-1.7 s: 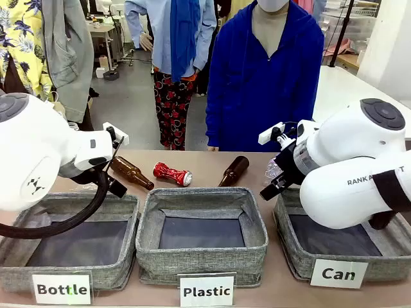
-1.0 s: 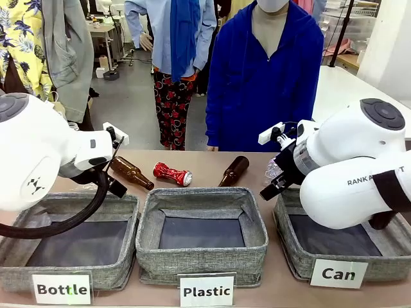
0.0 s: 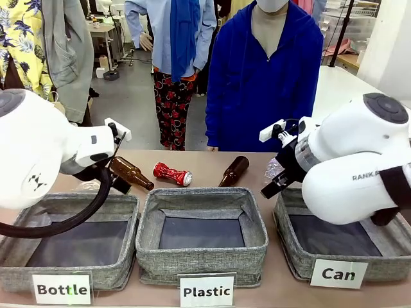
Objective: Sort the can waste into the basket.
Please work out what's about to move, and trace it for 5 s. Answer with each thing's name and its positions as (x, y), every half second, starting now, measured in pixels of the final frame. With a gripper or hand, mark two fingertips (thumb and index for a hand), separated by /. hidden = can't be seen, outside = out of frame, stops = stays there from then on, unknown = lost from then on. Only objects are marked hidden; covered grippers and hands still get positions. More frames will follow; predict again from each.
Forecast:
small plastic bottle with pink label: (274, 170) (274, 170) (274, 170) (274, 170) (274, 170) (274, 170) (274, 170) (274, 171) (272, 161) (240, 186) (214, 222)
hand on the left: (217, 156)/(213, 162) (217, 156)/(213, 162) (217, 156)/(213, 162) (217, 156)/(213, 162) (217, 156)/(213, 162) (217, 156)/(213, 162) (218, 155)/(214, 161) (222, 154)/(218, 161) (223, 155)/(219, 161) (216, 152)/(212, 159) (211, 150)/(207, 157)
hand on the right: outside outside outside outside outside outside (260, 131)/(258, 139) (266, 155)/(272, 159) (264, 153)/(274, 156) (237, 173)/(249, 180) (224, 184)/(235, 192)
robot's left gripper: (127, 192)/(104, 178) (131, 170)/(110, 163) outside outside outside outside outside (67, 142)/(55, 132) (55, 135)/(43, 126) (103, 140)/(89, 124) (70, 133)/(69, 121)
robot's right gripper: (285, 178)/(263, 194) (308, 166)/(285, 168) (395, 157)/(401, 130) outside outside stops

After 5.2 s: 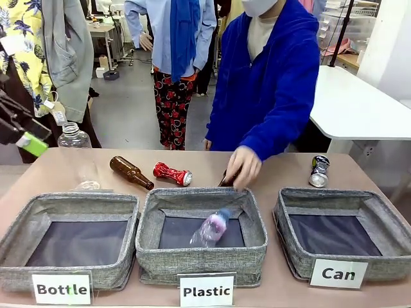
brown glass bottle: (234, 172) (234, 172) (234, 172) (234, 172) (234, 172) (234, 172) (234, 172) (234, 172) (227, 165) (208, 148) (136, 184)
hand on the right: (225, 179)/(236, 187) outside outside outside outside outside outside (233, 150)/(236, 155) (223, 158)/(230, 169) (214, 134)/(214, 152) (147, 158)/(140, 180)
robot's left gripper: (45, 149)/(50, 134) (125, 147)/(119, 130) (145, 148)/(141, 133) (166, 160)/(150, 147) (169, 161)/(151, 149) (178, 164)/(167, 148) (165, 171)/(175, 153) (155, 168)/(167, 150) (158, 166)/(169, 149) (140, 155)/(155, 131) (49, 182)/(69, 147)

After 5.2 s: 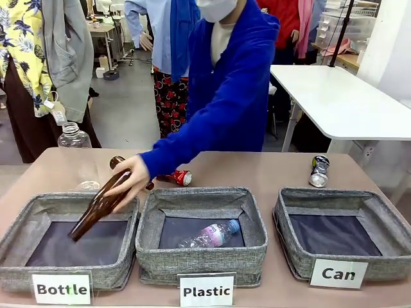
brown glass bottle: (102, 204) (82, 237) (80, 228) (78, 221) stops
hand on the left: outside outside outside (216, 151)/(212, 158) (211, 152)/(207, 159) (208, 153)/(204, 160) (210, 154)/(206, 160) (210, 155)/(207, 161) (211, 156)/(207, 163) (212, 157)/(208, 164) outside
hand on the right: (114, 172)/(104, 195) (114, 182)/(108, 198) outside outside outside outside outside outside outside outside outside
robot's left gripper: outside/(3, 147) outside outside (38, 132)/(51, 107) (134, 144)/(146, 125) (172, 152)/(182, 135) (174, 162)/(184, 143) (169, 181)/(179, 163) (167, 184)/(178, 168) (172, 182)/(177, 175) (172, 180)/(176, 174)

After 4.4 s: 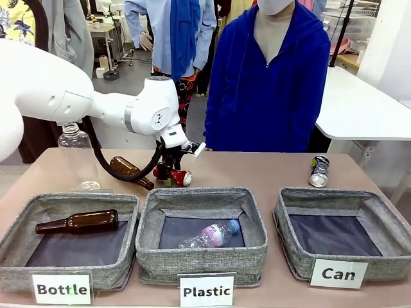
crushed red can: (173, 174) (174, 172) (175, 169) (174, 159) (137, 142) (106, 135) (84, 137) (62, 139) hidden hidden (58, 124)
large clear plastic bottle: (79, 158) (79, 158) (79, 158) (79, 158) (79, 158) (79, 158) (79, 158) (79, 158) (85, 157) (131, 124) (176, 175)
hand on the left: (212, 157)/(208, 164) outside outside outside (217, 155)/(213, 161) (189, 150)/(183, 154) (142, 143)/(134, 142) (95, 136)/(84, 130) (81, 133)/(70, 129) (132, 89)/(122, 88) (189, 140)/(194, 145)
robot's left gripper: (170, 185)/(177, 175) (172, 181)/(177, 173) (173, 178)/(176, 174) (173, 169)/(175, 165) (142, 149)/(144, 144) (65, 165)/(71, 159) (74, 162)/(79, 155) (81, 163)/(87, 157) outside outside (39, 138)/(45, 132)

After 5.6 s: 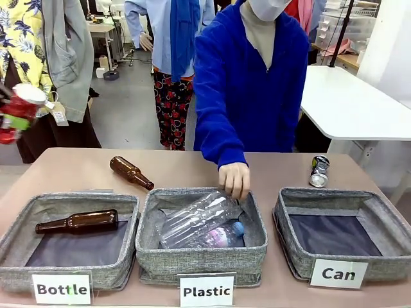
small plastic bottle with pink label: (213, 238) (213, 245) stops
crushed red can: (18, 114) (14, 120) (83, 117) (206, 119) (299, 129) (322, 141) (341, 167) (344, 186) (344, 226) (345, 248) (344, 246)
brown glass bottle: (131, 173) (131, 173) (131, 173) (131, 173) (131, 173) (131, 173) (131, 173) (131, 173) (131, 173) (130, 168) (126, 157)
hand on the left: (239, 194)/(243, 200) (233, 154)/(232, 157) (221, 145)/(217, 149) (208, 155)/(205, 160) (202, 156)/(198, 162) (203, 155)/(199, 161) (208, 153)/(203, 159) outside (140, 161)/(127, 166) (140, 161)/(127, 168) (137, 156)/(123, 166)
robot's left gripper: (31, 128)/(35, 123) (26, 135)/(31, 129) (80, 141)/(86, 136) (226, 123)/(229, 119) (325, 156)/(326, 151) (327, 151)/(329, 145) (350, 183)/(350, 178) (347, 202)/(344, 183) (349, 198)/(347, 179) (349, 194)/(347, 172) (342, 187)/(338, 166)

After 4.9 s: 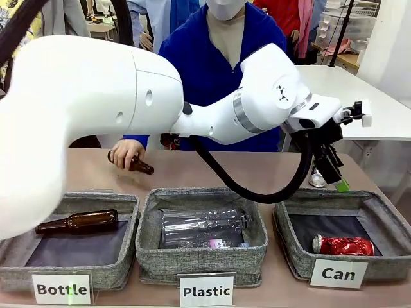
brown glass bottle: (130, 162) (110, 137) (73, 190) (73, 231) (54, 257) (57, 250) (58, 247) (57, 248) stops
hand on the left: (140, 160)/(127, 170) (123, 139)/(105, 152) (83, 189)/(66, 199) (77, 220)/(59, 217) (96, 135)/(82, 137) (192, 127)/(182, 126) (213, 155)/(209, 161) (209, 156)/(205, 162) (208, 158)/(204, 164) outside outside
robot's left gripper: (345, 190)/(342, 167) (310, 169)/(304, 151) (272, 175)/(264, 154) (273, 168)/(264, 148) (267, 160)/(258, 141) (199, 142)/(190, 130) (98, 141)/(92, 150) (68, 131)/(67, 149) (68, 125)/(66, 142) stops
robot's right gripper: outside outside outside outside outside outside (357, 178)/(370, 150) (335, 181)/(343, 154) (339, 178)/(347, 151) (340, 181)/(345, 156) (368, 177)/(345, 176)

